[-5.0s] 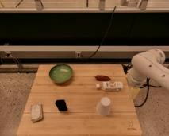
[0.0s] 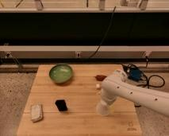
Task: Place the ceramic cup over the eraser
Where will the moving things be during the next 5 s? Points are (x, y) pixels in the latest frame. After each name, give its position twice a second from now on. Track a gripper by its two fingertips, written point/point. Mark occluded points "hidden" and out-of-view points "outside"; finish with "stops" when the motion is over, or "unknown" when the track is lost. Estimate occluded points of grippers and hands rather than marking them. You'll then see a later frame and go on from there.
white ceramic cup: (104, 107) (104, 106) (104, 106) (104, 106) (104, 105) (104, 105) (104, 105) (104, 104) (101, 103) (98, 101) (95, 99)
robot's right gripper: (110, 112)/(98, 96) (110, 113)/(97, 97) (110, 113)/(97, 98) (110, 113)/(97, 99) (107, 110)/(100, 102) (104, 107)/(103, 105) (104, 105)/(104, 104) (104, 102)/(103, 101) (104, 99)/(103, 98) (99, 99)/(98, 98) (94, 97)/(92, 96)

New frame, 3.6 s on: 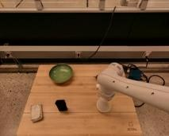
white ceramic cup: (104, 104) (101, 102) (98, 100) (94, 99) (86, 98) (82, 99) (77, 98) (73, 96) (65, 96) (60, 102) (58, 105)
robot's right gripper: (104, 102)/(103, 101) (102, 98)/(101, 97) (98, 98)/(97, 97) (93, 97)/(92, 96) (84, 97)/(82, 96) (79, 97)/(77, 97) (75, 96)/(74, 96) (73, 94)/(71, 93) (64, 94)/(63, 93) (59, 99)/(57, 99) (58, 102)/(56, 101)

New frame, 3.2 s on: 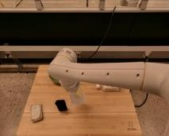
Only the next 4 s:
white ceramic cup: (77, 96) (70, 96) (63, 99) (59, 103) (60, 105) (62, 106) stops
robot's right gripper: (75, 95)/(74, 94) (68, 93)/(67, 93) (61, 96)/(60, 95) (58, 101)/(57, 100) (58, 102)/(57, 102) (62, 104)/(57, 103) (69, 106)/(53, 102) (73, 107)/(54, 101) (73, 105)/(54, 100)

